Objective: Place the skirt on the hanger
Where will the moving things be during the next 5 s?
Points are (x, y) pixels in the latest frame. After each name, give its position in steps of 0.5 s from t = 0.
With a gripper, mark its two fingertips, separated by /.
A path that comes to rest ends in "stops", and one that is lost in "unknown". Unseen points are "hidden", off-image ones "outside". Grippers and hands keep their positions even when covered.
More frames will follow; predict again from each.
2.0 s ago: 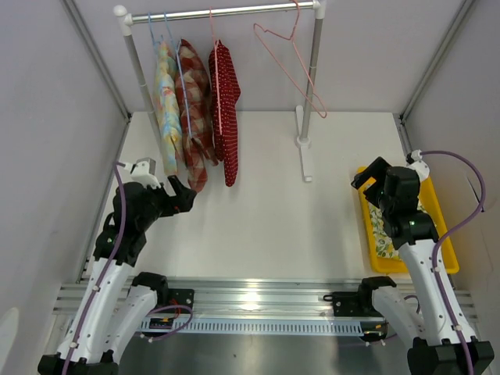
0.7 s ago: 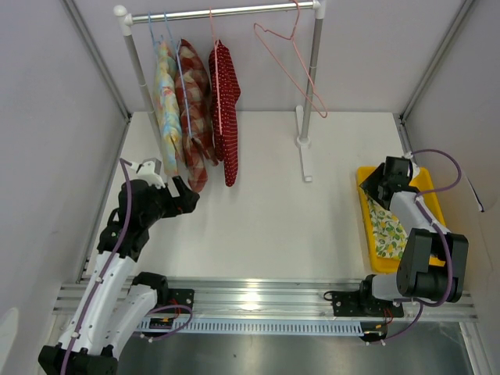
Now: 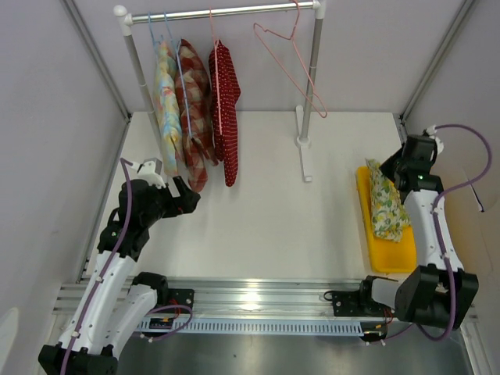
lemon-print skirt: (388, 199) (353, 178) (324, 210) (296, 227) (283, 234) (283, 234) (283, 234) (283, 234) (284, 235) stops
red plaid garment: (195, 113) (195, 113) (195, 113) (195, 113) (195, 112) (195, 108) (193, 100) (190, 95) (188, 94) (190, 95) (195, 97)
robot's left gripper: (174, 199)/(198, 195) (175, 199)/(199, 196) (177, 200)/(200, 197) (189, 213)/(209, 208) (193, 221)/(212, 212) (207, 210)/(226, 202) (216, 191)/(236, 185) (227, 184)/(238, 181) (230, 185)/(236, 183) (228, 191)/(233, 190) (231, 189)/(238, 188)
robot's right gripper: (385, 166)/(385, 166) (351, 138)/(351, 138) (310, 154)/(310, 154) (243, 214)/(250, 213) (268, 197)/(292, 199) (323, 186)/(336, 192) (321, 183)/(335, 189) (326, 180)/(340, 186) (328, 177)/(333, 179) (333, 188)/(333, 188) (336, 185)/(336, 185)

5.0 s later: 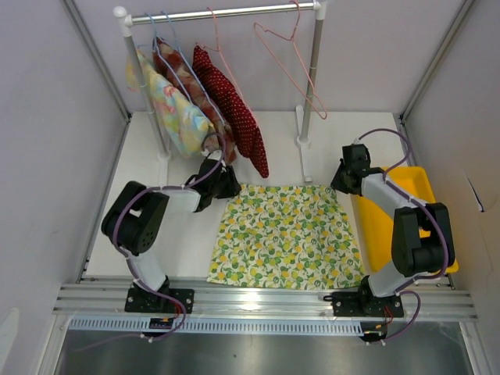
lemon-print skirt: (284, 239) (285, 240) (285, 240) (286, 234) (283, 201) (277, 164) (271, 211) (273, 221) (270, 225) stops
red plaid garment: (195, 98) (196, 100) (197, 104) (195, 107) (195, 104) (193, 103) (194, 110) stops
robot's left gripper: (230, 190)/(240, 188) (237, 189)/(237, 189) (233, 200)/(233, 200) (226, 196)/(226, 196) (222, 155)/(222, 155) (222, 127)/(222, 127) (223, 219)/(223, 219) (220, 226)/(222, 226) (209, 189)/(221, 189) (257, 89)/(283, 87) (277, 75)/(308, 71)
robot's right gripper: (335, 186)/(335, 186) (334, 187)/(334, 187) (334, 187)/(334, 187) (339, 176)/(339, 176) (343, 133)/(343, 133) (345, 129)/(345, 129) (323, 217)/(324, 217) (318, 223)/(332, 232) (323, 200)/(341, 211) (325, 182)/(345, 192) (328, 159)/(348, 168)

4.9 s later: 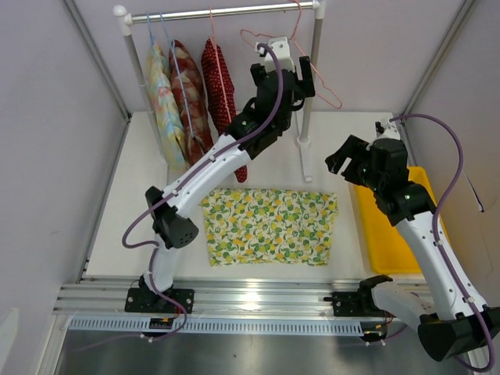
pink wire hanger: (291, 59) (292, 59) (292, 60) (292, 60) (290, 60) (286, 58) (284, 53) (281, 61) (280, 92) (286, 164) (279, 197)
robot's left gripper: (276, 76)/(306, 72) (287, 80)/(316, 75) (289, 85)/(300, 83) (271, 83)/(297, 78) (283, 79)/(313, 75) (284, 78)/(311, 75) (291, 81)/(291, 81) (278, 67)/(278, 67) (279, 109)/(279, 109) (270, 181)/(270, 181) (266, 209)/(266, 209)
robot's right gripper: (328, 159)/(348, 167) (328, 162)/(348, 170) (330, 163)/(349, 170) (350, 138)/(368, 146) (328, 117)/(343, 126) (313, 117)/(330, 123) (315, 126)/(332, 132) (320, 126)/(336, 132) (328, 131)/(345, 137) (325, 156)/(344, 157) (281, 186)/(305, 178)

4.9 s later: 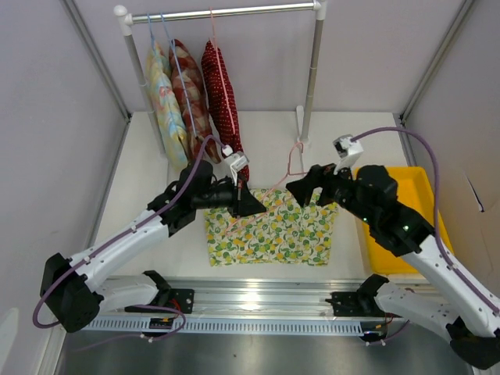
pink wire hanger: (280, 194) (277, 205) (277, 209) (275, 215) (275, 219) (276, 226) (276, 238) (278, 250) (278, 256) (277, 261) (278, 252)
robot's left gripper: (265, 209)/(265, 209) (266, 219)/(266, 219) (262, 218)/(267, 224) (275, 209)/(282, 219) (282, 213)/(282, 213) (285, 217)/(285, 217) (280, 237)/(280, 237) (280, 246)/(280, 246) (281, 251)/(281, 251) (280, 255)/(280, 255) (279, 245)/(279, 245)
robot's right gripper: (288, 183)/(311, 176) (275, 182)/(299, 176) (288, 181)/(288, 181) (280, 188)/(280, 188) (281, 191)/(281, 191) (281, 196)/(305, 194) (314, 205)/(334, 208) (316, 240)/(327, 241) (315, 245)/(326, 247) (315, 251)/(325, 253) (314, 258)/(325, 260)

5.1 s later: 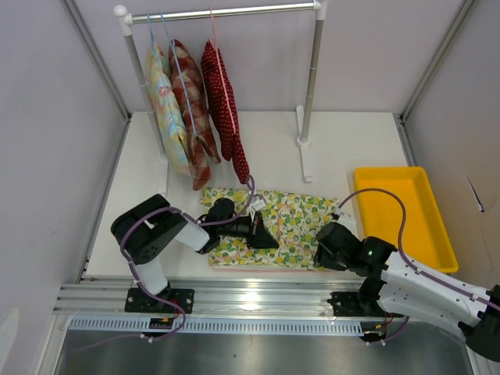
lemon-print skirt: (270, 229) (270, 229) (270, 227) (269, 225) (271, 226) (275, 227) (280, 229) (283, 230) (282, 230) (280, 235) (280, 246)
pink wire hanger: (278, 252) (278, 252) (279, 252) (278, 251) (275, 246) (274, 240) (277, 227) (277, 225) stops
robot's left gripper: (279, 245)/(279, 245) (279, 245)/(279, 245) (279, 245)/(279, 245) (278, 243)/(278, 243) (275, 237)/(275, 237) (271, 234)/(271, 234) (273, 222)/(273, 222) stops
robot's right gripper: (315, 259)/(325, 261) (315, 265)/(329, 268) (319, 265)/(320, 266) (317, 251)/(317, 251) (327, 241)/(328, 242) (334, 233)/(334, 233) (334, 240)/(335, 241) (305, 247)/(325, 250) (279, 253)/(296, 252) (279, 262)/(283, 262) (289, 275)/(292, 275)

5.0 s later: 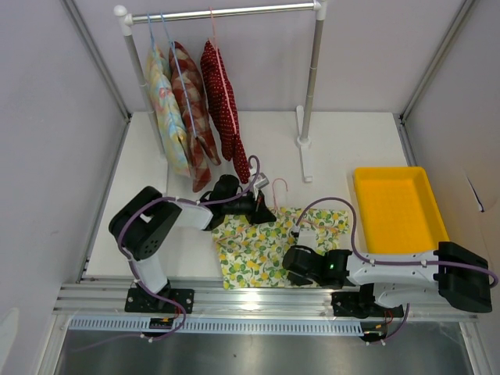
lemon-print skirt: (280, 247) (280, 248) (280, 246) (282, 243) (286, 236) (286, 224) (282, 202) (275, 177) (271, 145) (260, 119) (262, 101)
pink wire hanger: (280, 223) (280, 220) (282, 217) (284, 213) (286, 206) (286, 198) (280, 181) (271, 156) (265, 111) (258, 81) (259, 66)
robot's left gripper: (276, 218)/(276, 218) (278, 215)/(278, 215) (279, 210)/(279, 210) (282, 208)/(282, 208) (285, 203)/(285, 203) (286, 190)/(286, 190) (284, 168)/(284, 168) (279, 135)/(279, 135) (270, 93)/(270, 93) (263, 72)/(263, 72) (264, 59)/(264, 59)
robot's right gripper: (290, 276)/(292, 276) (296, 283)/(299, 282) (300, 283)/(303, 283) (297, 284)/(300, 283) (300, 279)/(303, 278) (290, 247)/(309, 245) (335, 168)/(360, 174) (325, 139)/(340, 147) (323, 128)/(338, 137) stops

